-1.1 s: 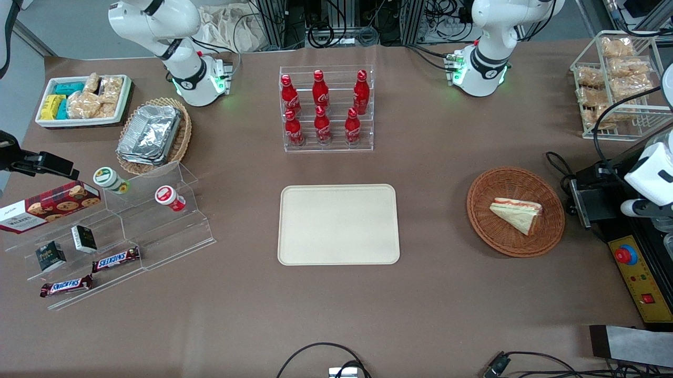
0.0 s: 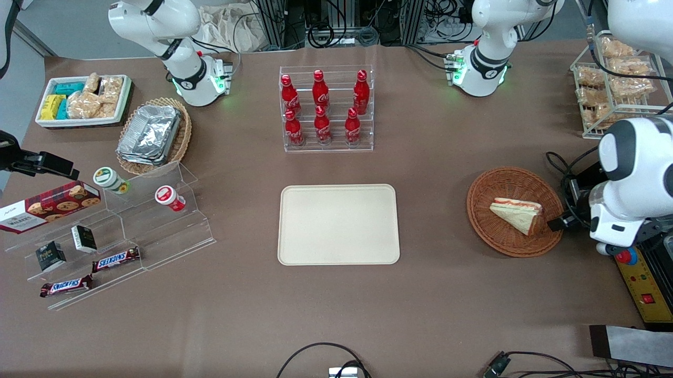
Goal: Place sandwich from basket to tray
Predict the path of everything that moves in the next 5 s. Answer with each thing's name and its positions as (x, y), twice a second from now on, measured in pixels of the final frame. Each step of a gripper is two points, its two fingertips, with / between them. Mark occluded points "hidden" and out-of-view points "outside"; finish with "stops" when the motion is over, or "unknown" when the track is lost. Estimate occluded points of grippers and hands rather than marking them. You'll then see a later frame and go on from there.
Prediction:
wrapped triangular sandwich: (517, 214) (517, 214) (517, 214) (518, 214) (520, 213) (531, 211) hidden hidden hidden hidden (381, 229)
gripper: (552, 223)/(581, 207) (534, 220)/(556, 200) (529, 218)/(548, 199) (521, 218)/(538, 199) (524, 217)/(534, 207) (538, 218)/(546, 211) (484, 216)/(491, 213) (404, 218)/(411, 216) (377, 228)/(383, 227) (374, 229)/(387, 229) (374, 224)/(407, 222)

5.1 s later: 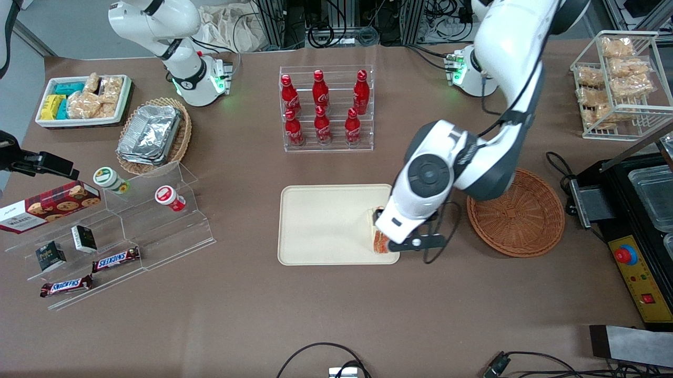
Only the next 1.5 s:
gripper: (387, 224)/(420, 220) (424, 188)/(458, 183) (475, 184)/(510, 176) (534, 181)/(570, 173)

